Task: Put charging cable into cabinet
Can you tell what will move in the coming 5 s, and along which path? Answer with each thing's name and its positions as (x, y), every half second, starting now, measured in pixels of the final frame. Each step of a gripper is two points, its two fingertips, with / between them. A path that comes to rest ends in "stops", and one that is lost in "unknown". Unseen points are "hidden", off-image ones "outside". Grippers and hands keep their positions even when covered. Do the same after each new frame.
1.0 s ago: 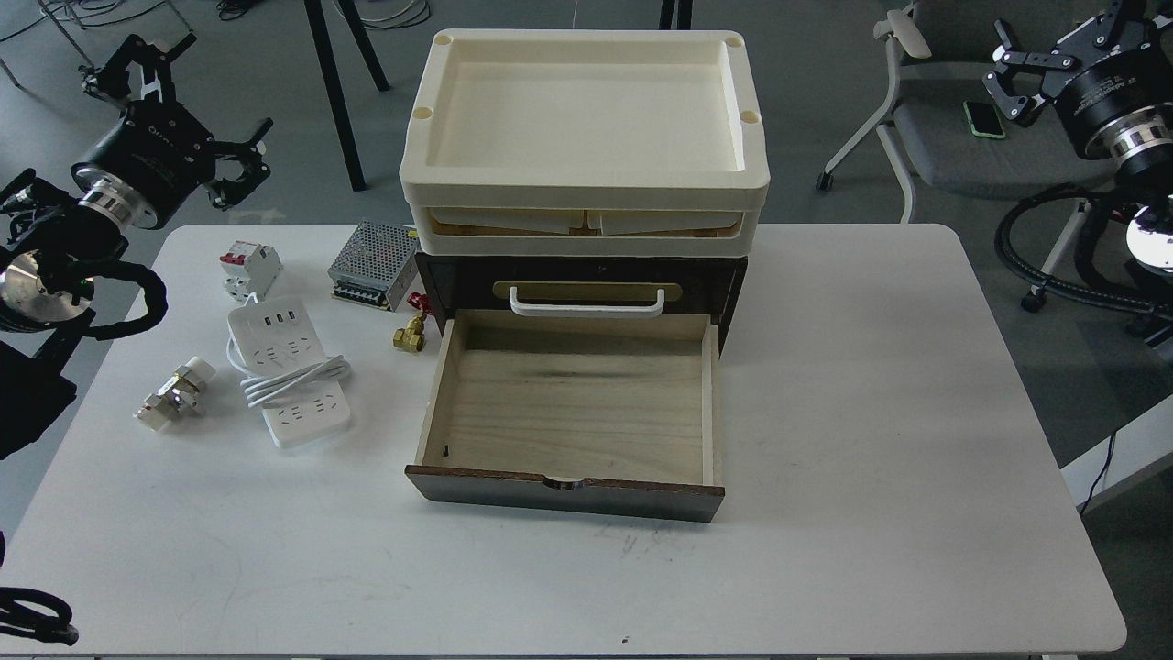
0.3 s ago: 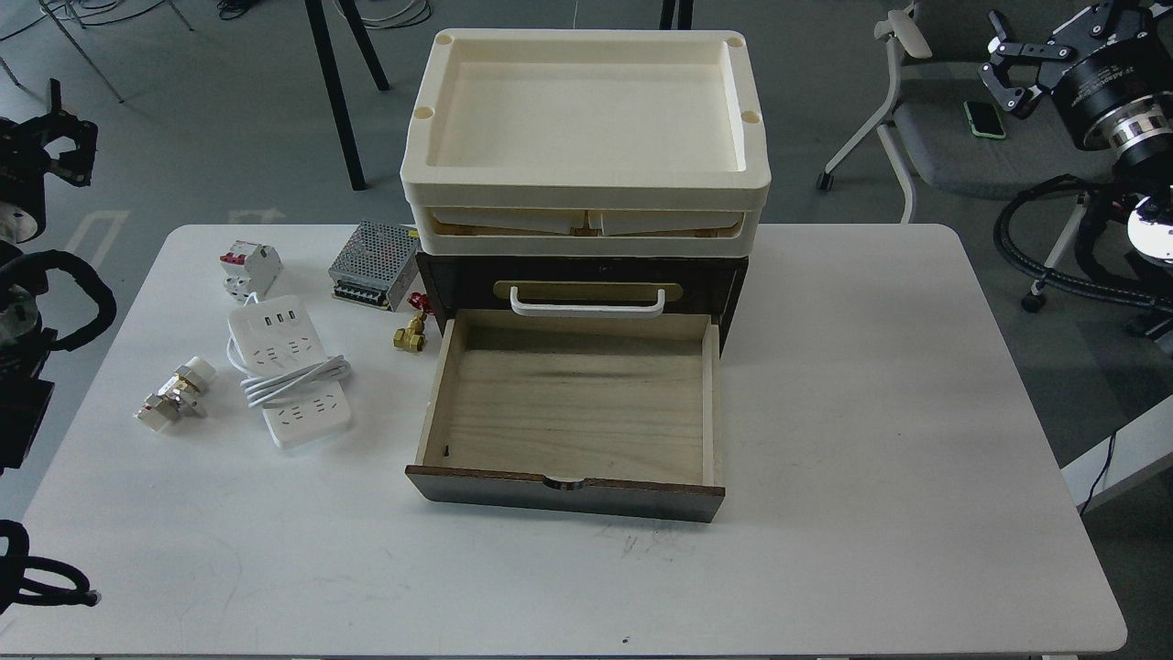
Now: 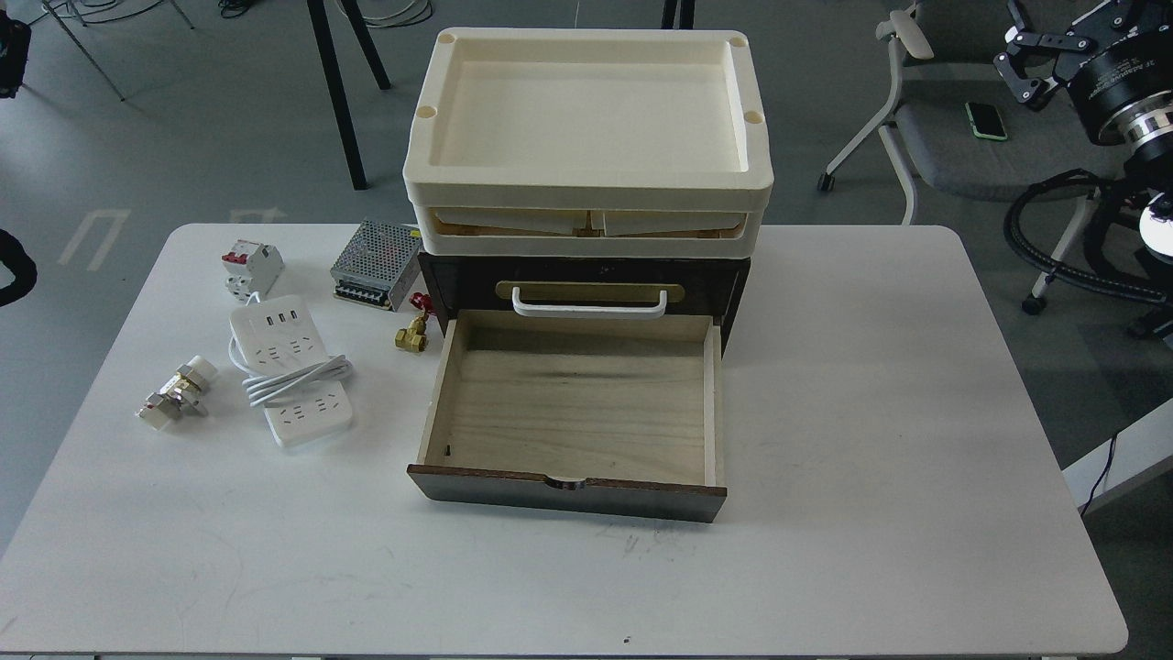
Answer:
white power strip with coiled cable: (290, 372) (290, 372) (290, 372) (290, 372) (292, 371) (296, 371) (328, 376) (416, 384) (526, 389) (523, 391) (551, 406)
robot's left gripper: outside (264, 146)/(229, 170) (296, 392)/(240, 355) (313, 395)/(263, 356) (327, 412)/(293, 386) (313, 392)/(313, 392) (297, 358)/(297, 358) (383, 354)/(383, 354) (517, 363)/(517, 363) (501, 370)/(501, 370) (545, 381)/(533, 385)
robot's right gripper: outside/(1021, 6) outside/(1064, 56) outside/(1066, 50) outside/(1070, 67) outside/(1072, 74) outside/(1074, 81) outside/(1101, 80) outside/(1108, 81) outside/(1111, 101) outside/(1113, 110) outside/(1119, 112)

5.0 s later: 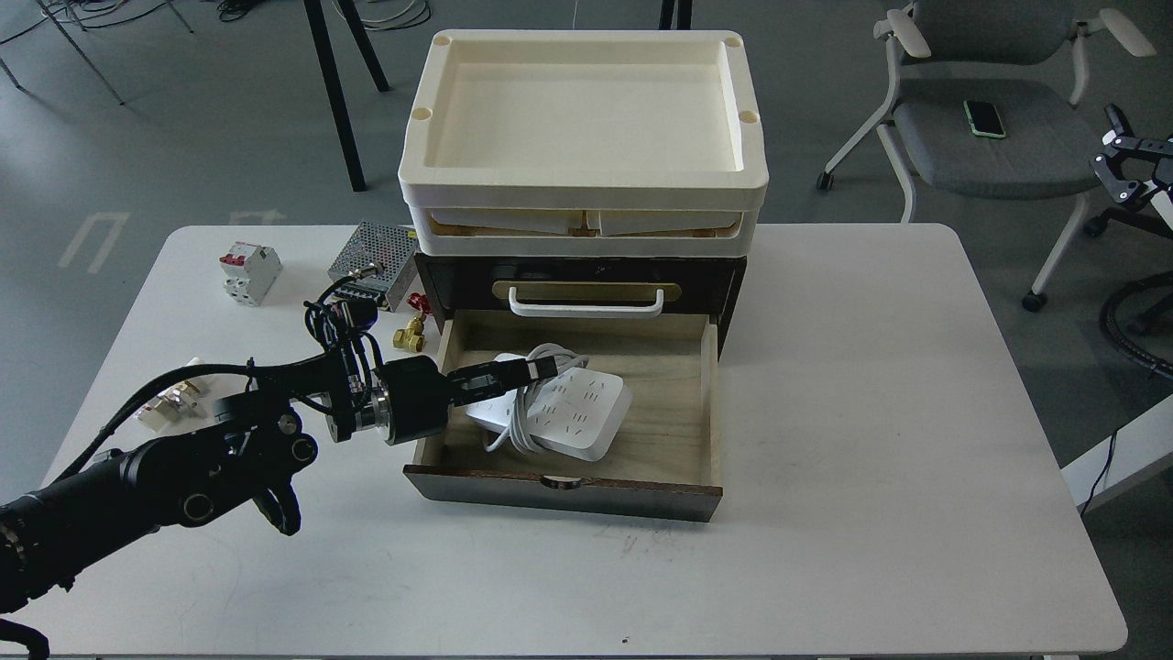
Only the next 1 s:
white power strip with coiled cable: (550, 405) (569, 425) (566, 427)
robot's left gripper: (543, 381)/(533, 384) (577, 376)/(544, 394) (352, 274)/(356, 332)

